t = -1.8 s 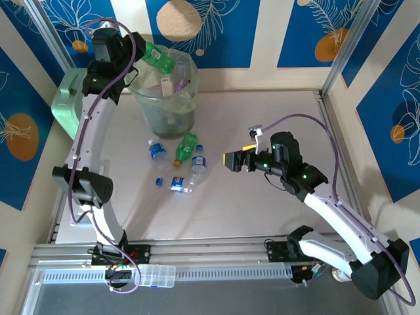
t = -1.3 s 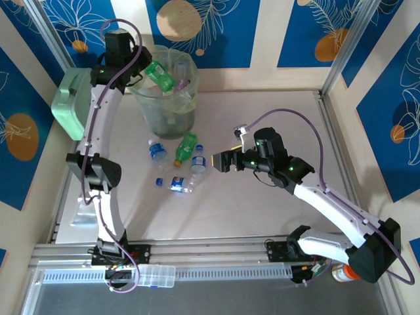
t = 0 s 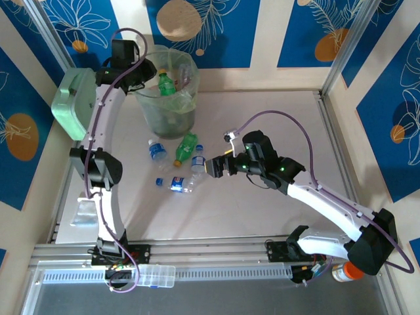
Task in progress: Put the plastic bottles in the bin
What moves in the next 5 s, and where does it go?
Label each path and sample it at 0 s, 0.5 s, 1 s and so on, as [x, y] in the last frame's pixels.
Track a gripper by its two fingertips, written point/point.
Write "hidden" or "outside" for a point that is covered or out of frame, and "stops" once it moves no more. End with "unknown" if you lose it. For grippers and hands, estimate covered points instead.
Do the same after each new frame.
clear bottle with blue cap: [199, 163] [199, 163] [199, 163] [199, 163] [199, 163] [200, 163] [203, 162] [209, 161] [217, 160] [225, 158] [229, 161]
robot's left gripper: [149, 73]/[153, 70] [167, 81]/[172, 79] [159, 75]/[171, 71] [138, 100]/[153, 95] [147, 146]/[160, 144] [142, 145]/[156, 145] [141, 145]/[155, 146] [142, 145]/[156, 146] [174, 140]/[185, 142] [213, 131]/[222, 138] [227, 141]/[233, 145]
robot's right gripper: [207, 163]/[226, 154] [209, 165]/[228, 156] [215, 158]/[237, 147] [213, 158]/[236, 148] [197, 157]/[218, 156] [194, 161]/[212, 163] [198, 162]/[210, 165] [206, 163]/[216, 165] [217, 152]/[227, 149] [220, 161]/[228, 153] [221, 164]/[229, 157]

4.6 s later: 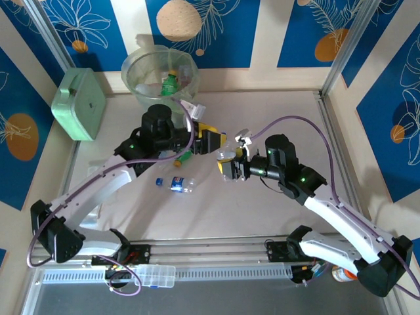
clear bottle with blue cap: [226, 158] [230, 162] [231, 162] [194, 123] [162, 86] [148, 68] [149, 77] [151, 84] stops
robot's left gripper: [217, 132]/[226, 138] [228, 141]/[232, 145] [230, 141]/[233, 144] [200, 117]/[204, 118] [129, 61]/[135, 57] [129, 55]/[136, 51] [133, 64]/[140, 61] [137, 65]/[150, 61] [147, 64]/[170, 57] [150, 72]/[172, 66] [135, 80]/[156, 67]
robot's right gripper: [220, 162]/[228, 155] [221, 165]/[229, 158] [218, 167]/[234, 153] [226, 161]/[241, 148] [232, 154]/[249, 146] [229, 156]/[246, 151] [225, 158]/[242, 155] [225, 162]/[242, 159] [224, 166]/[241, 163] [224, 166]/[241, 163] [219, 166]/[236, 160]

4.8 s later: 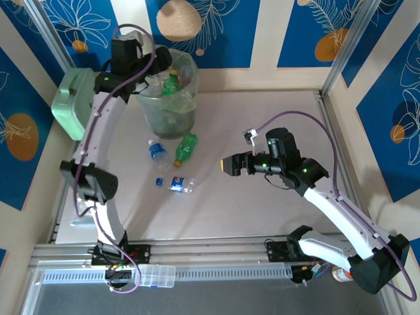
clear bottle with blue cap: [177, 184] [177, 184] [177, 184] [178, 185] [181, 185] [184, 186] [204, 167] [217, 160] [218, 160] [209, 142] [175, 87]
robot's left gripper: [143, 65]/[165, 55] [132, 128]/[150, 111] [119, 169]/[136, 149] [115, 170]/[132, 150] [120, 167]/[136, 148] [137, 153]/[153, 139] [176, 136]/[186, 133] [207, 139]/[212, 140] [212, 137]/[214, 137] [205, 124]/[208, 125] [141, 57]/[144, 54]
robot's right gripper: [223, 163]/[240, 157] [212, 175]/[229, 167] [195, 186]/[210, 173] [183, 195]/[194, 178] [185, 198]/[191, 185] [193, 198]/[199, 185] [208, 176]/[218, 167] [212, 176]/[220, 168] [212, 177]/[221, 168] [213, 179]/[227, 165] [217, 176]/[231, 162]

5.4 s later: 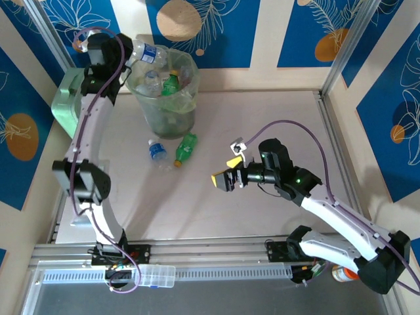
clear bottle with blue cap: [149, 54] [158, 60] [165, 63] stops
green bottle with yellow cap: [186, 149] [186, 149] [186, 149] [186, 149] [186, 149] [186, 149] [186, 149] [186, 149] [193, 150] [208, 148] [222, 145]
robot's left gripper: [122, 45]/[124, 40] [136, 56]/[138, 51] [143, 62]/[152, 48] [126, 46]/[138, 32] [145, 112]/[162, 101] [127, 156]/[144, 144] [125, 151]/[143, 140] [126, 150]/[145, 139] [125, 150]/[144, 139] [151, 143]/[170, 138] [211, 155]/[219, 157]
robot's right gripper: [214, 176]/[228, 163] [204, 188]/[218, 177] [201, 187]/[216, 176] [208, 180]/[224, 168] [212, 166]/[232, 157] [201, 147]/[218, 152] [184, 142]/[201, 152] [183, 141]/[196, 150] [189, 147]/[198, 153] [206, 134]/[213, 140] [223, 138]/[228, 141]

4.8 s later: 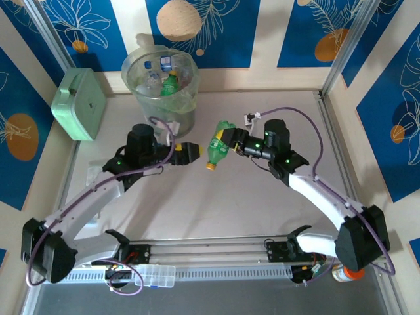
green bottle with yellow cap: [220, 144] [226, 148] [233, 152] [235, 152] [234, 149] [192, 95] [158, 57] [159, 68] [165, 77] [165, 80] [159, 83]
robot's left gripper: [189, 149]/[202, 150] [228, 152]/[229, 153] [238, 157]/[234, 157] [238, 161]/[237, 162] [233, 155]/[234, 158] [182, 82]/[190, 82] [152, 65]/[165, 62] [152, 74]/[165, 70] [142, 70]/[162, 64] [157, 62]/[171, 60] [150, 75]/[163, 73]
robot's right gripper: [218, 135]/[224, 139] [226, 145]/[230, 148] [234, 143]/[237, 145] [235, 145]/[238, 147] [245, 139]/[254, 143] [255, 138]/[269, 143] [253, 141]/[268, 147] [251, 145]/[266, 151] [250, 147]/[266, 152] [249, 150]/[265, 156] [248, 151]/[264, 158]

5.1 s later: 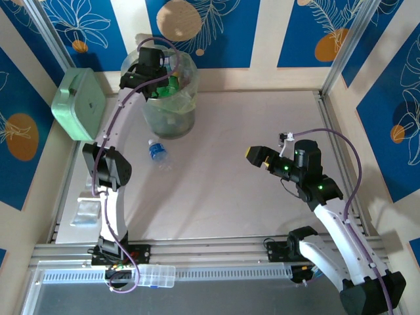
clear bottle with white cap: [159, 155] [159, 155] [159, 155] [159, 155] [159, 155] [158, 151] [166, 156] [183, 170] [187, 167] [192, 163] [195, 161]
robot's left gripper: [149, 78]/[162, 76] [150, 71]/[167, 68] [133, 99]/[151, 91] [136, 154]/[154, 142] [145, 165]/[162, 153] [149, 165]/[162, 157] [156, 169]/[171, 162] [170, 185]/[188, 182] [176, 179]/[195, 183] [182, 180]/[193, 186] [196, 165]/[206, 172]
robot's right gripper: [248, 151]/[263, 158] [248, 151]/[264, 157] [242, 157]/[258, 159] [238, 160]/[254, 162] [240, 159]/[255, 162] [240, 161]/[255, 165] [242, 161]/[256, 164] [244, 162]/[257, 166] [247, 161]/[261, 165] [248, 161]/[261, 166] [241, 165]/[254, 166]

